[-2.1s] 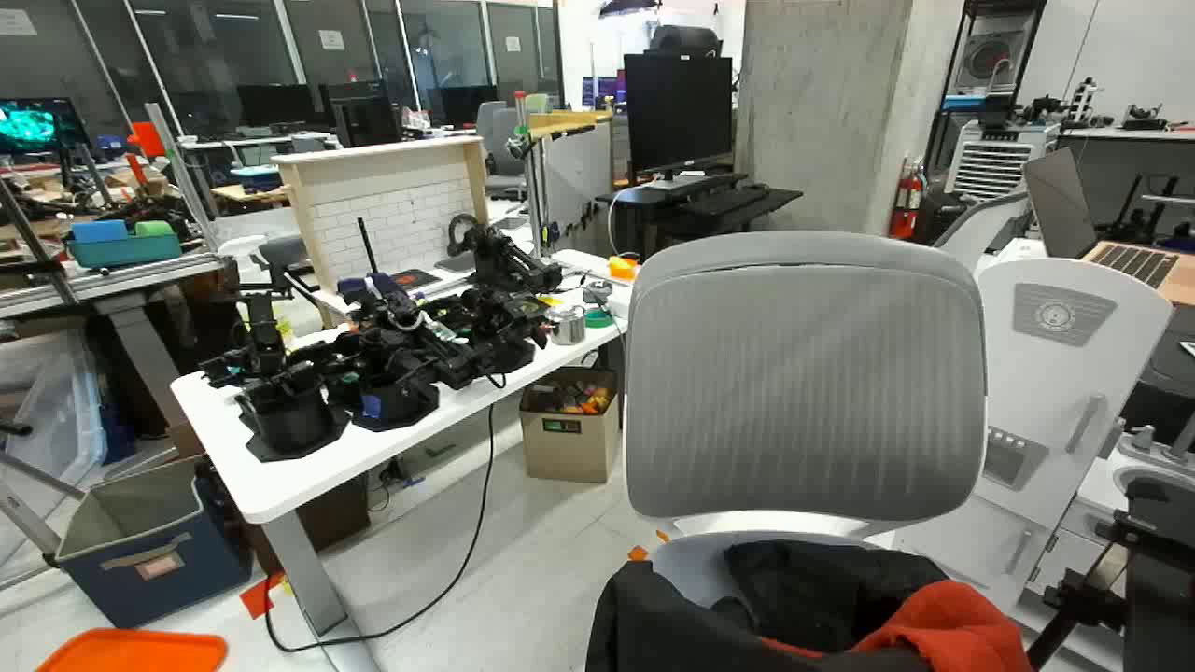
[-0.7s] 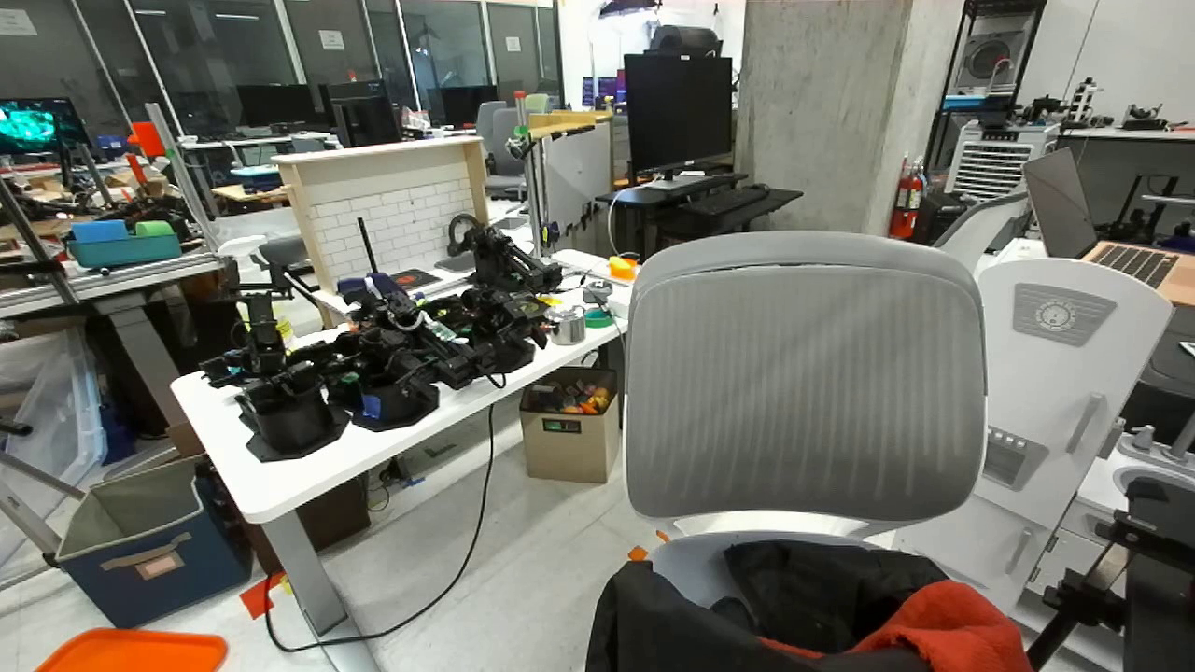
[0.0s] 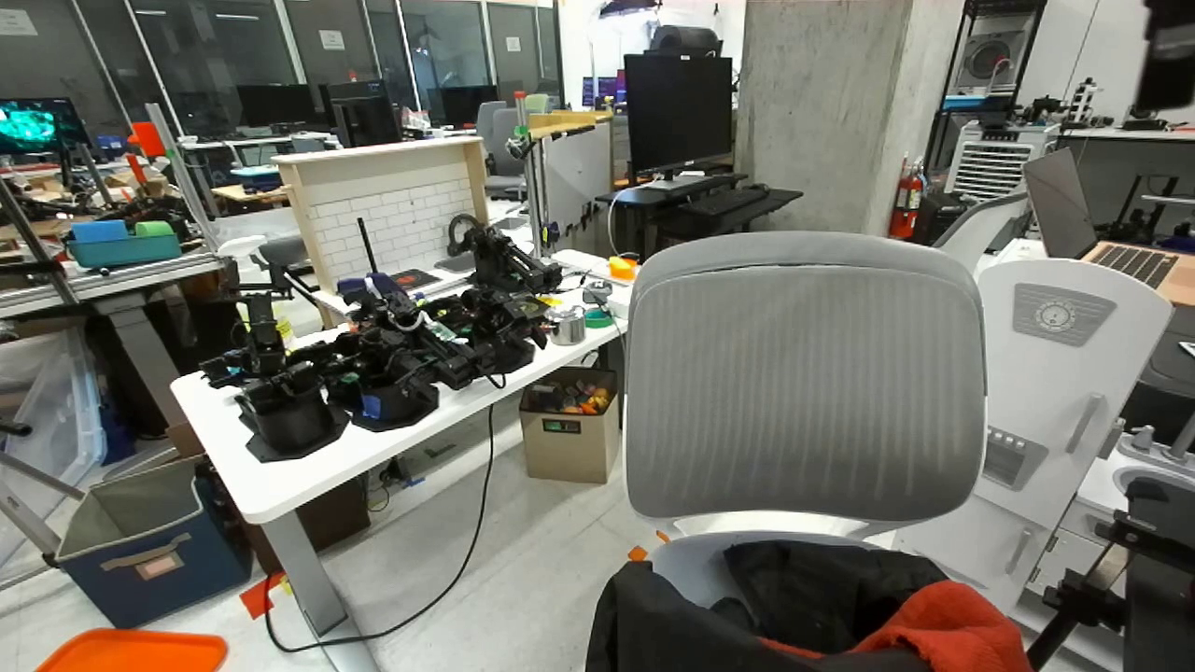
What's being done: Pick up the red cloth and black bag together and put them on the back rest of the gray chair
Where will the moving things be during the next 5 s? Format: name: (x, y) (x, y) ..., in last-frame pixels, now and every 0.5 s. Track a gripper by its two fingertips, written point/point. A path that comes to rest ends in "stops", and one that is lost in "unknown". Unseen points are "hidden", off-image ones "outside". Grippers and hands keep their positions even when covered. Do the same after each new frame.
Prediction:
red cloth: (924, 638) (924, 638) (924, 638) (924, 638) (924, 638) (924, 638) (924, 638) (924, 638) (933, 641) (949, 646) (949, 639)
gripper: (1161, 100)/(1166, 108) (840, 83)/(823, 92) (706, 211)/(670, 240) (701, 208)/(664, 236) (700, 324)/(661, 378) (786, 477)/(768, 577) (886, 561)/outside (936, 610)/outside (945, 614)/outside (924, 637)/outside (899, 641)/(900, 648)

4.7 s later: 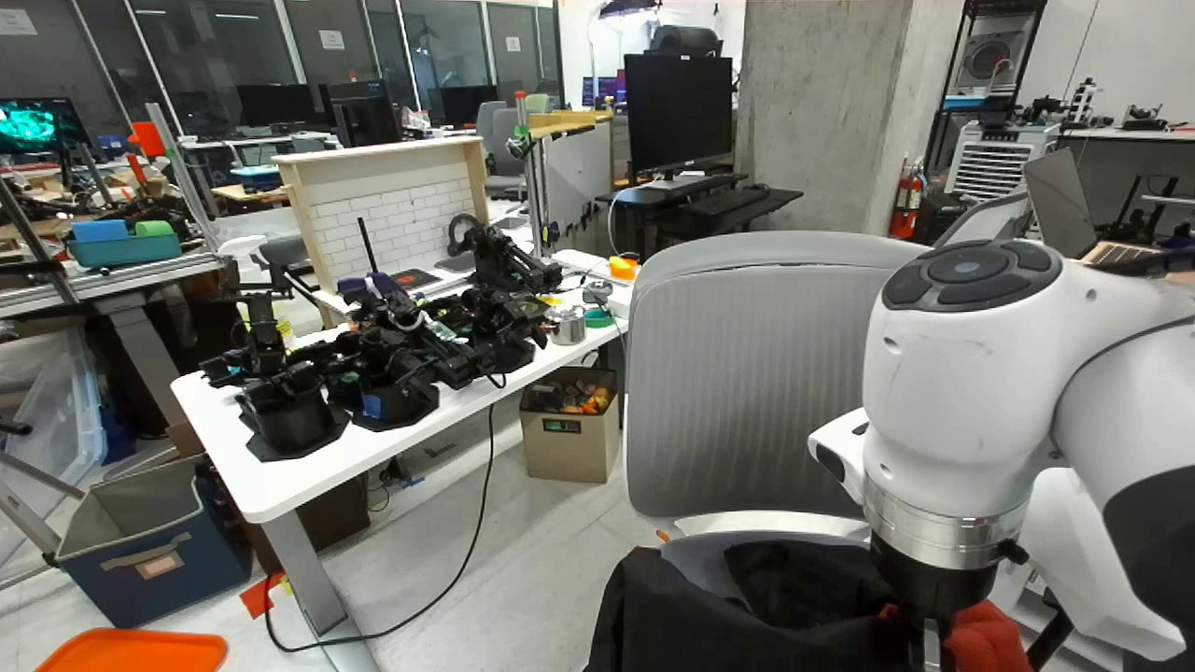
red cloth: (960, 648) (940, 632) (893, 547) (873, 346) (910, 190) (931, 71) (921, 50) (898, 52) (782, 220) (775, 259) (778, 261)
black bag with white lettering: (773, 625) (752, 622) (724, 569) (737, 438) (791, 296) (827, 193) (831, 170) (820, 179) (736, 317) (722, 338) (721, 340)
gripper: (916, 648)/(917, 660) (874, 615)/(874, 621) (808, 450)/(807, 454) (800, 247)/(799, 249) (841, 108)/(839, 109) (879, 14)/(876, 15) outside outside (772, 151)/(769, 151) (752, 221)/(750, 222) (756, 219)/(744, 226)

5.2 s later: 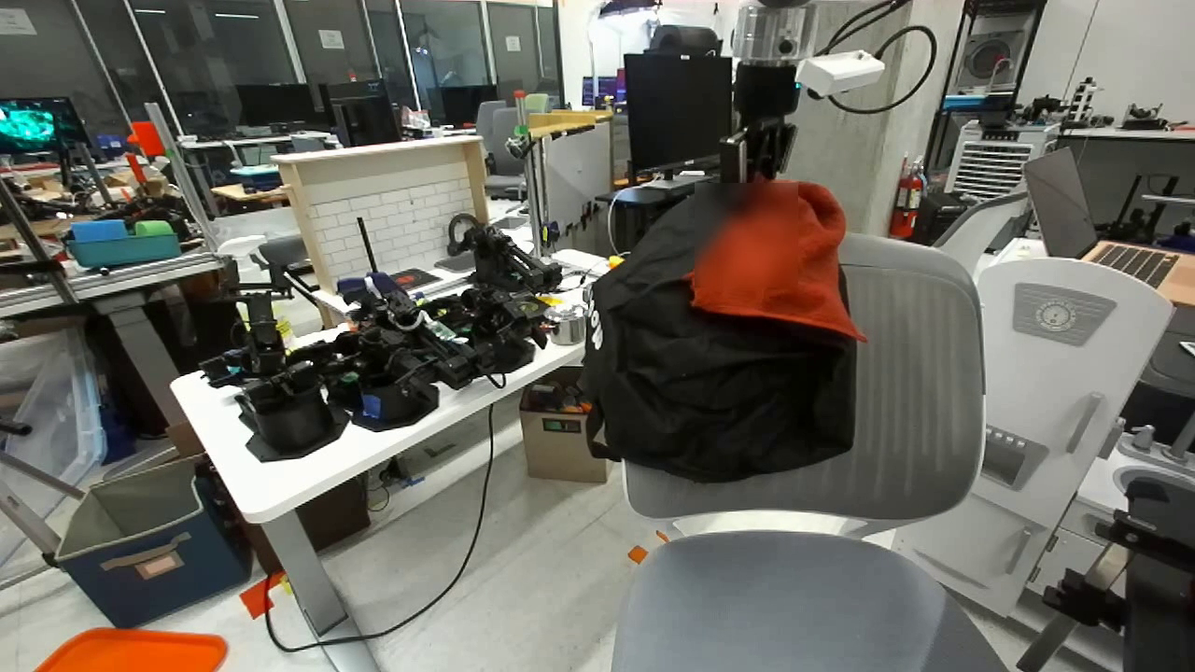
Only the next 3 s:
gripper: (758, 206)/(739, 216) (789, 88)/(756, 101) (764, 47)/(739, 52) (676, 126)/(638, 140) (678, 218)/(632, 258) (767, 349)/(729, 414) (918, 470)/(901, 564)

